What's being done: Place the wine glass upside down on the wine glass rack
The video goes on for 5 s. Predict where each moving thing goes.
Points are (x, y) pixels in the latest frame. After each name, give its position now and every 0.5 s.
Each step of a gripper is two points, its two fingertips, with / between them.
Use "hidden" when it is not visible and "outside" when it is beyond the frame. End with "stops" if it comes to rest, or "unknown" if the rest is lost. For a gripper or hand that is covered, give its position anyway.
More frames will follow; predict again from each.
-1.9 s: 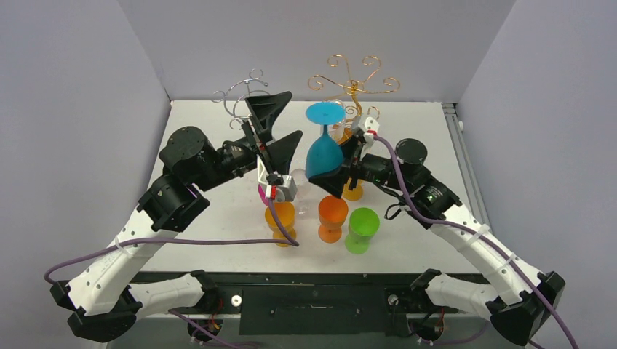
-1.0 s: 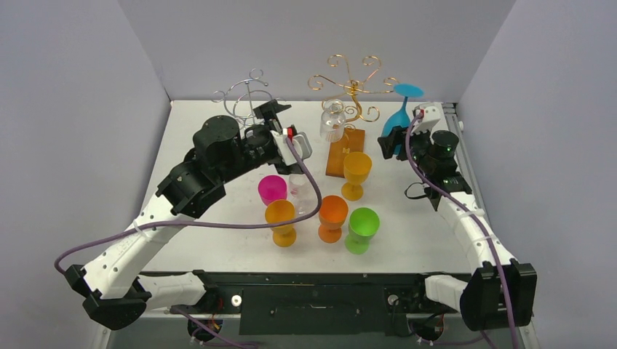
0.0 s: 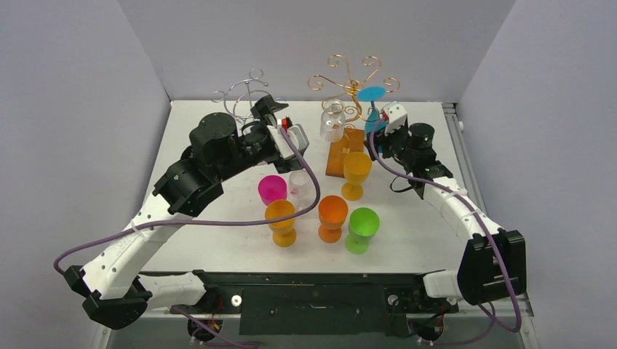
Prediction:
blue wine glass: (373, 119) (370, 122) (366, 126) (365, 130) (372, 133) (376, 132) (377, 133) (378, 132) (380, 134) (366, 130) (363, 129)
robot's left gripper: (288, 106)/(306, 144) (288, 104)/(307, 143) (288, 103)/(307, 141) (288, 102)/(307, 140) (288, 102)/(307, 140) (288, 102)/(307, 140) (294, 103)/(312, 141) (293, 100)/(312, 138) (292, 98)/(311, 137) (296, 96)/(315, 134) (337, 86)/(351, 120)
robot's right gripper: (365, 141)/(384, 129) (362, 149)/(380, 137) (361, 152)/(380, 139) (354, 151)/(372, 139) (356, 156)/(374, 146) (360, 150)/(382, 142) (364, 152)/(387, 144) (362, 152)/(384, 145) (362, 153)/(384, 148) (361, 158)/(383, 154) (363, 164)/(385, 161)

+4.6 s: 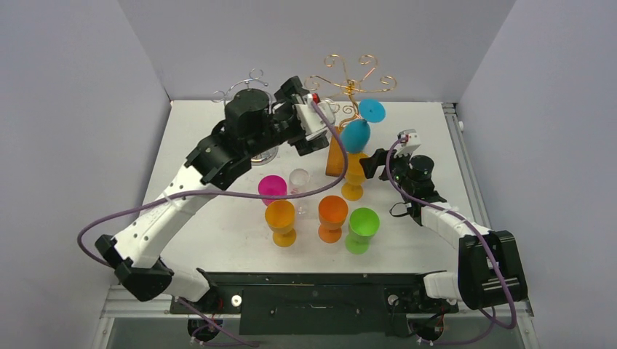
robot's left gripper: (310, 93)/(326, 130) (338, 85)/(353, 118) (345, 65)/(366, 92) (347, 80)/(363, 95) (348, 85)/(362, 98) (347, 82)/(360, 95) (339, 73)/(354, 85) (297, 71)/(312, 80) (300, 84)/(317, 101) (298, 75)/(308, 96) (310, 64)/(315, 87)
robot's right gripper: (361, 160)/(383, 156) (367, 166)/(389, 162) (397, 132)/(419, 133) (409, 69)/(426, 78) (398, 68)/(406, 74) (394, 77)/(397, 79) stops

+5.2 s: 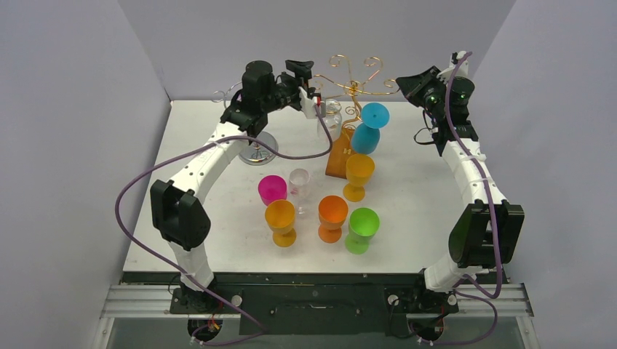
blue wine glass: (368, 130) (368, 130) (367, 129) (358, 129) (351, 131) (349, 132) (351, 130) (351, 130) (364, 130) (369, 130) (379, 132)
clear wine glass: (330, 120) (329, 119) (329, 119) (324, 114) (321, 114) (318, 113) (319, 112) (320, 110) (329, 116) (335, 120) (346, 119)
robot's left gripper: (313, 65)/(315, 87) (310, 79)/(311, 101) (316, 76)/(317, 84) (314, 73)/(315, 77) (303, 59)/(308, 76) (283, 48)/(295, 78) (266, 36)/(286, 65) (320, 15)/(349, 48) (338, 70)/(361, 92) (333, 67)/(356, 85) (307, 57)/(332, 72)
robot's right gripper: (396, 80)/(397, 81) (396, 80)/(397, 81) (395, 80)/(396, 81) (391, 81)/(392, 82) (388, 84)/(389, 85) (387, 83)/(388, 84) (389, 82)/(390, 83) (391, 83)/(392, 84) (399, 79)/(401, 81) (396, 82)/(402, 86) (418, 91)/(424, 98)

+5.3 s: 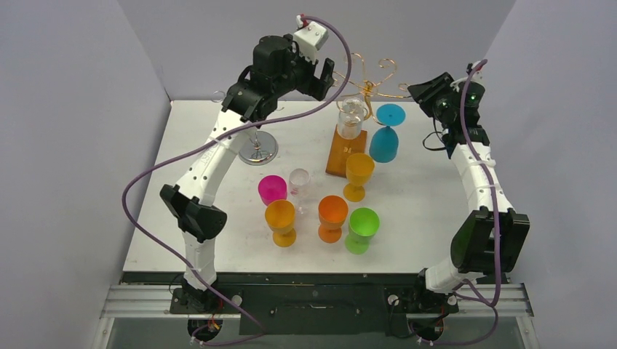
blue wine glass: (386, 135) (367, 130) (368, 129) (368, 129) (368, 129) (357, 130) (345, 131) stops
gold wire rack with wooden base: (359, 117) (352, 116) (352, 116) (352, 116) (352, 116) (346, 115) (340, 115) stops
clear wine glass: (351, 118) (335, 119) (331, 117) (331, 117) (331, 117) (320, 113) (308, 108) stops
robot's left gripper: (308, 65)/(332, 80) (307, 68)/(330, 82) (304, 67)/(326, 81) (293, 58)/(318, 72) (276, 46)/(305, 59) (275, 48)/(304, 62) (277, 51)/(306, 63) (282, 55)/(309, 67) (279, 61)/(306, 74) (274, 63)/(302, 76) (265, 62)/(294, 76)
robot's right gripper: (409, 88)/(415, 95) (402, 84)/(408, 90) (424, 83)/(427, 87) (386, 154)/(388, 155) (368, 164)/(369, 166) (345, 169)/(346, 170) (381, 141)/(382, 142) (373, 112)/(373, 113) (357, 121)/(358, 123) (363, 132)/(364, 133) (366, 141)/(367, 142)

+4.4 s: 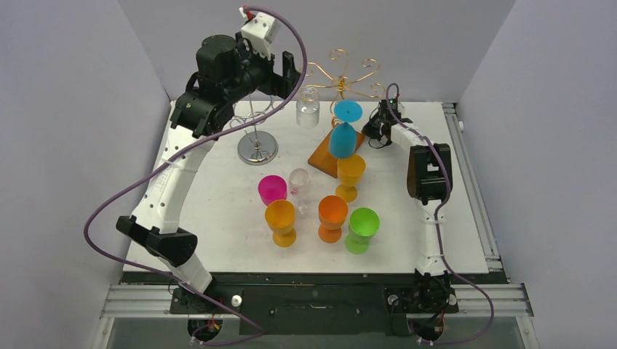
blue wine glass: (345, 131) (345, 131) (345, 131) (345, 131) (345, 131) (342, 131) (335, 132) (331, 135) (329, 138) stops
robot's left gripper: (274, 62)/(302, 76) (267, 62)/(295, 77) (261, 66)/(290, 81) (256, 71)/(283, 83) (264, 66)/(290, 79) (269, 62)/(293, 76) (272, 62)/(296, 75) (271, 58)/(296, 72) (263, 49)/(290, 64) (265, 53)/(291, 68) (315, 65)/(334, 92)
robot's right gripper: (362, 131)/(363, 133) (366, 140)/(367, 141) (373, 144)/(377, 148) (397, 78)/(405, 86) (374, 73)/(379, 80) (373, 82)/(374, 84) (376, 94)/(378, 96) (375, 99)/(383, 107) (386, 78)/(397, 90) (380, 78)/(383, 81) (381, 80)/(383, 83)

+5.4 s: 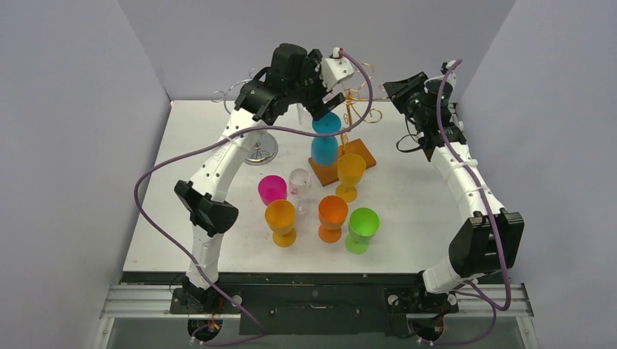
clear wine glass: (308, 104) (309, 104) (310, 104) (310, 104) hidden hidden hidden hidden (319, 94) stops
robot's left gripper: (319, 79)/(333, 105) (318, 74)/(332, 100) (329, 63)/(345, 89) (340, 79)/(352, 105) (339, 82)/(352, 106) (340, 80)/(353, 103) (336, 76)/(353, 102) (317, 58)/(340, 87) (219, 64)/(252, 82) (193, 116)/(226, 128) (194, 127)/(226, 139)
robot's right gripper: (386, 86)/(388, 89) (386, 87)/(389, 90) (387, 87)/(389, 90) (388, 88)/(390, 92) (390, 91)/(393, 94) (394, 95)/(397, 98) (394, 93)/(397, 98) (400, 97)/(413, 112) (383, 107)/(404, 116) (310, 174)/(330, 170) (305, 173)/(321, 168)

